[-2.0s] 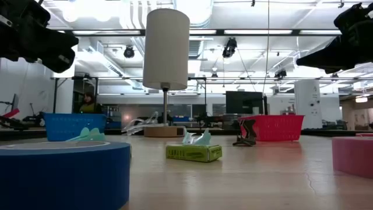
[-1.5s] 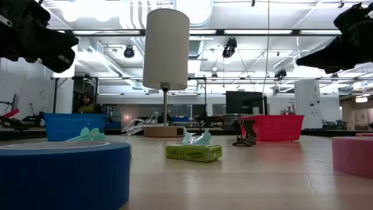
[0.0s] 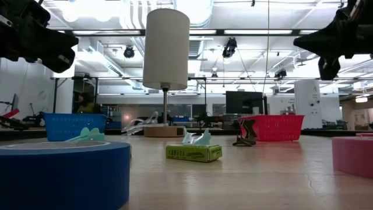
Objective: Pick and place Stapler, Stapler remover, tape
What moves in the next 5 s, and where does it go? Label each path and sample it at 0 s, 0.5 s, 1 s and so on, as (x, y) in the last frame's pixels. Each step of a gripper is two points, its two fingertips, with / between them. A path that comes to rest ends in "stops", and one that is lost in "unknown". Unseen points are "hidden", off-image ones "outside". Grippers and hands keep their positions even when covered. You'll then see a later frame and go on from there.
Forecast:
black staple remover: (245, 133) (245, 133) (245, 133) (245, 133) (245, 133) (245, 133) (243, 125) (241, 116) (246, 102) (254, 102) hidden
robot's right gripper: (293, 43)/(293, 43) (275, 69)/(274, 71) (247, 105)/(247, 101) (251, 120)/(249, 114) (252, 120)/(251, 116) (252, 126)/(251, 123) (251, 125)/(250, 123) (249, 120)/(249, 120) (250, 85)/(250, 85) (262, 90)/(262, 90) (267, 109)/(267, 109)

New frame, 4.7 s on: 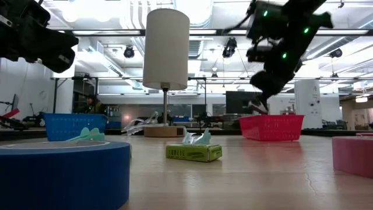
small light blue stapler: (196, 139) (196, 139) (196, 139) (196, 139) (196, 139) (196, 139) (196, 139) (196, 139) (195, 137) (194, 136) (208, 96)
robot's right gripper: (264, 99)/(264, 99) (269, 114)/(269, 114) (268, 117)/(268, 117) (267, 118)/(269, 115) (234, 81)/(237, 79) (214, 80)/(213, 81) (203, 113)/(200, 110) (207, 131)/(204, 127) (207, 132)/(205, 130) (203, 125)/(203, 125) (211, 83)/(211, 83)

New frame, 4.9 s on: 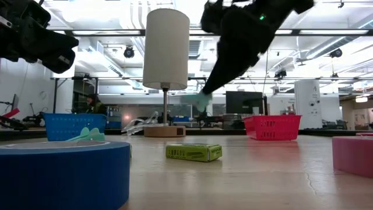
small light blue stapler: (197, 100) (237, 84) (261, 94) hidden hidden hidden hidden hidden hidden hidden hidden
robot's right gripper: (206, 92)/(206, 92) (244, 68)/(244, 68) (270, 90)/(270, 90) (271, 102)/(271, 102) (268, 111)/(268, 111) (267, 118)/(267, 118) (260, 107)/(265, 115) (247, 73)/(250, 84) (231, 58)/(232, 66) (258, 63)/(258, 72) (347, 98)/(343, 102)

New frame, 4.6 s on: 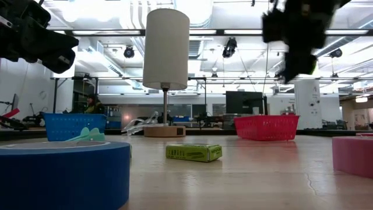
red tape roll: (368, 142) (368, 142) (368, 142) (368, 142) (367, 142) (361, 131) (358, 101) hidden hidden hidden hidden
robot's right gripper: (286, 77)/(286, 83) (359, 106)/(354, 109) outside outside/(371, 134) outside/(367, 142) (368, 139)/(366, 139) outside outside outside outside outside

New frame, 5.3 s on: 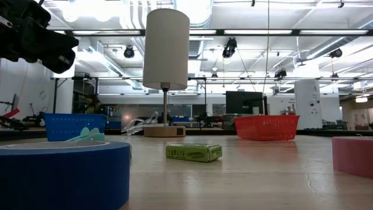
pink tape roll: (358, 156) (358, 156) (358, 156) (358, 156) (358, 156) (358, 156) (359, 156) (363, 154) (366, 120) (370, 65) (372, 32)
robot's right gripper: outside outside outside outside (361, 114)/(352, 122) (367, 130)/(348, 131) outside/(354, 145) outside/(362, 154) (369, 130)/(364, 131) (362, 52)/(359, 55) outside

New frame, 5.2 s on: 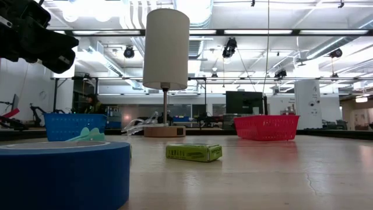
robot's left gripper: (74, 48)/(72, 47) (74, 48)/(72, 47) (74, 48)/(72, 47) (74, 48)/(72, 47) (74, 48)/(72, 47) (74, 48)/(72, 47) (74, 48)/(72, 47) (74, 48)/(72, 47) (74, 48)/(72, 47) (81, 15)/(80, 13) (91, 55)/(91, 53)
robot's right gripper: outside outside outside outside outside outside outside outside outside outside/(268, 1) (262, 2)/(262, 4)

